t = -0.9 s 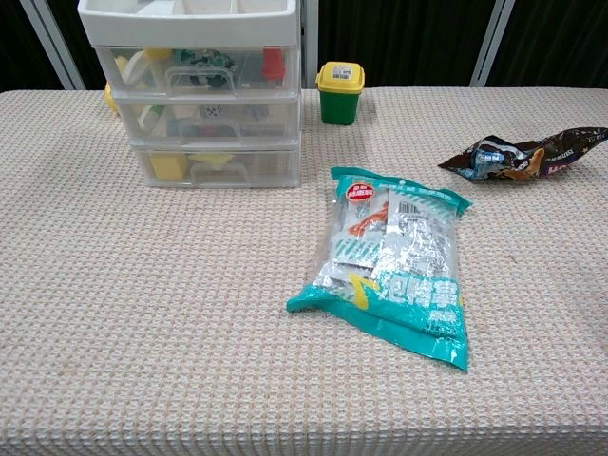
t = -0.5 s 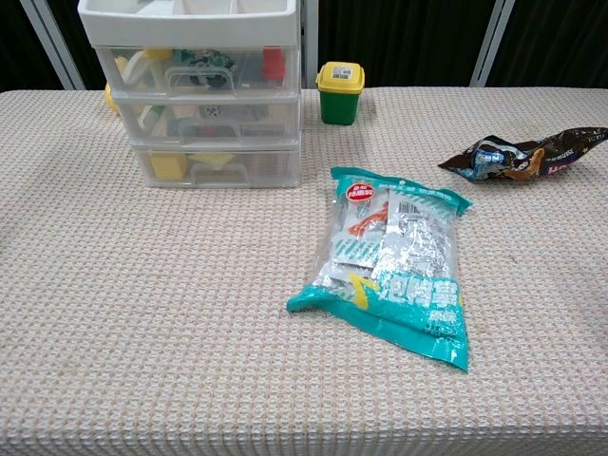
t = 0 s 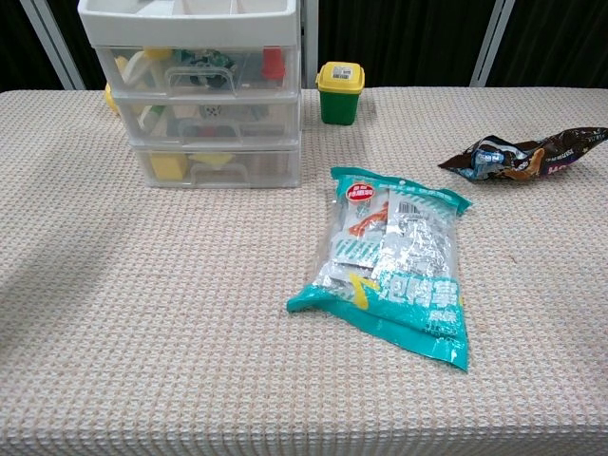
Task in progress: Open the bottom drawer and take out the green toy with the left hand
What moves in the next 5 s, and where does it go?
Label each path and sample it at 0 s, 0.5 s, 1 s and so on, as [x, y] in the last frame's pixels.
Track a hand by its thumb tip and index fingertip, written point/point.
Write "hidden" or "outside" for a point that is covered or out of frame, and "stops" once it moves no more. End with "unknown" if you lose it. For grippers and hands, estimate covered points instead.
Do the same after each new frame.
clear plastic drawer: [202, 65] [202, 65] [202, 64] [203, 63] [203, 62] [200, 67] [198, 74] [197, 78] [197, 78] [194, 86] [190, 106]
green toy car: [208, 66] [208, 66] [208, 66] [209, 65] [210, 64] [209, 70] [208, 79] [207, 84] [207, 84] [205, 92] [202, 112]
round yellow toy: [158, 47] [158, 47] [158, 47] [158, 46] [158, 45] [156, 49] [152, 55] [150, 57] [150, 57] [144, 63] [134, 78]
small red cup: [274, 63] [274, 63] [274, 63] [275, 62] [276, 61] [275, 66] [273, 74] [273, 77] [273, 77] [272, 85] [275, 107]
left robot hand: outside outside [221, 129]/[229, 85] [218, 117]/[228, 82] [221, 109]/[228, 78] [213, 112]/[226, 85] [194, 136]/[209, 102] [146, 141]/[164, 78] [135, 130]/[158, 61] [145, 128]/[170, 79] [135, 151]/[163, 108]

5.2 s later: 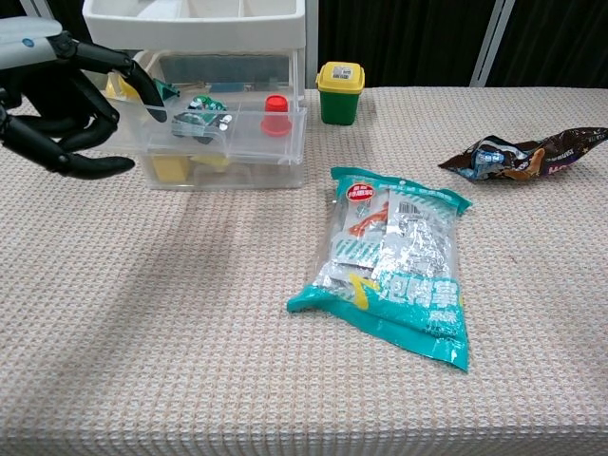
green toy car: [201, 120] [203, 122] [203, 122] [203, 122] [203, 122] [202, 123] [198, 115] [169, 93] [181, 199] [225, 280] [235, 295]
round yellow toy: [131, 85] [133, 83] [133, 83] [133, 83] [133, 83] [132, 85] [130, 97] [111, 131] [108, 137] stops
left robot hand: [131, 164]/[161, 118] [82, 175]/[135, 83] [98, 64]/[143, 1] [145, 90]/[205, 43] [153, 118]/[222, 78] [165, 132]/[229, 104] [175, 120]/[215, 102] [145, 103]/[186, 75] [155, 207]/[202, 182] [187, 264]/[258, 235] [100, 181]/[140, 123]

